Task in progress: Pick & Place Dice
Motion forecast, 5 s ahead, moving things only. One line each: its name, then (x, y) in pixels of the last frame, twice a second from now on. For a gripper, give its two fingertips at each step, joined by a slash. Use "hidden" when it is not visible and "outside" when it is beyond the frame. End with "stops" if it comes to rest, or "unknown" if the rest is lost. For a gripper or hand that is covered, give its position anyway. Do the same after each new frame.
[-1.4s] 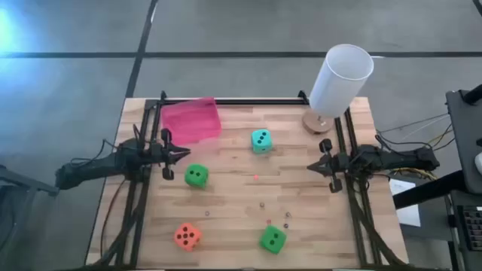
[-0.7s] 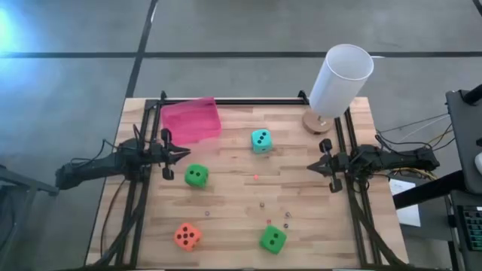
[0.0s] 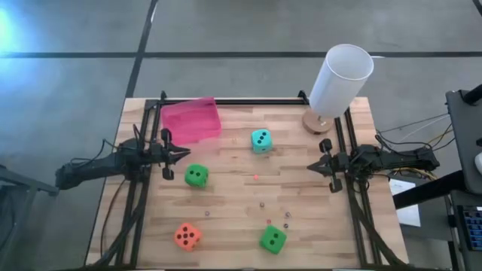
robot's left gripper: (191, 151)/(191, 153) (191, 151)/(191, 153) (191, 151)/(191, 153) (191, 151)/(191, 153) (191, 151)/(191, 153) (191, 151)/(191, 153) (190, 150)/(190, 152) (181, 145)/(181, 147) (186, 143)/(186, 146) (191, 155)/(190, 157) (192, 166)/(191, 167)
robot's right gripper: (307, 168)/(307, 168) (307, 168)/(307, 168) (307, 168)/(307, 168) (322, 157)/(322, 157) (323, 144)/(323, 144) (308, 135)/(308, 135) (301, 135)/(301, 135) stops

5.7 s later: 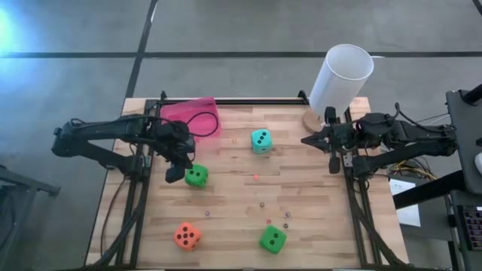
robot's left gripper: (192, 166)/(192, 168) (192, 166)/(192, 168) (191, 167)/(191, 169) (189, 166)/(188, 176) (195, 160)/(193, 179) (197, 162)/(195, 180) stops

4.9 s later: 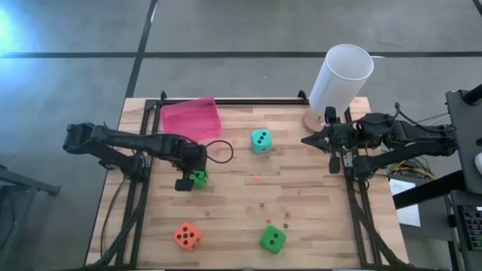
large green die: (197, 176) (197, 176) (197, 176) (197, 176) (197, 176) (197, 175) (191, 173) (184, 152) (177, 131) (173, 118) (174, 115)
robot's left gripper: (197, 165)/(194, 183) (197, 165)/(194, 183) (197, 167)/(194, 185) (196, 168)/(194, 187) (196, 169)/(195, 187) (195, 170)/(195, 186) (189, 162)/(191, 179) (181, 140)/(184, 157) (172, 120)/(177, 136) (167, 112)/(177, 124) (172, 117)/(187, 119)

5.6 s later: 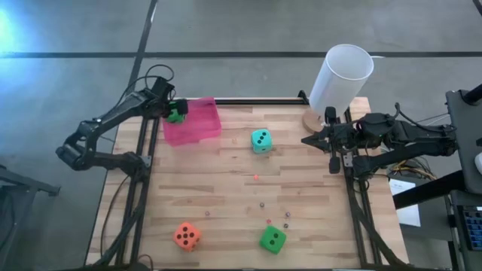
robot's right gripper: (300, 141)/(300, 141) (300, 141)/(300, 141) (300, 141)/(300, 141) (300, 141)/(300, 141) (300, 141)/(300, 141) (300, 141)/(300, 141) (300, 141)/(300, 141) (300, 142)/(300, 142) (280, 127)/(280, 127) (259, 130)/(259, 130) (225, 122)/(225, 122)

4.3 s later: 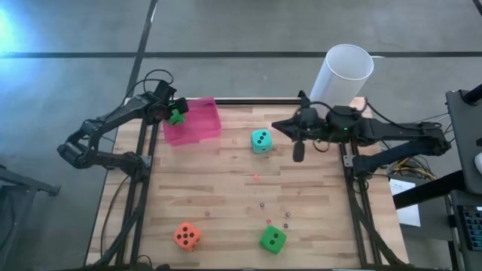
robot's right gripper: (271, 125)/(271, 125) (238, 128)/(238, 128) (205, 127)/(205, 127) (188, 128)/(188, 128) (184, 128)/(184, 128) (186, 125)/(186, 125) (189, 125)/(189, 125) (189, 123)/(189, 123) (192, 124)/(192, 124) (215, 118)/(215, 118) (237, 122)/(237, 122)

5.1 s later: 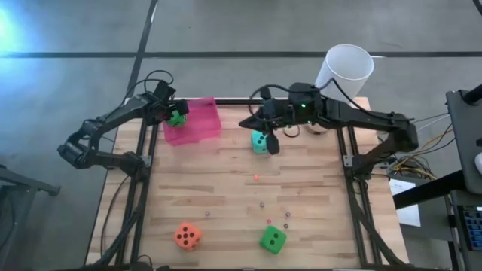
robot's right gripper: (240, 124)/(240, 124) (253, 127)/(253, 127) (254, 130)/(254, 130) stops

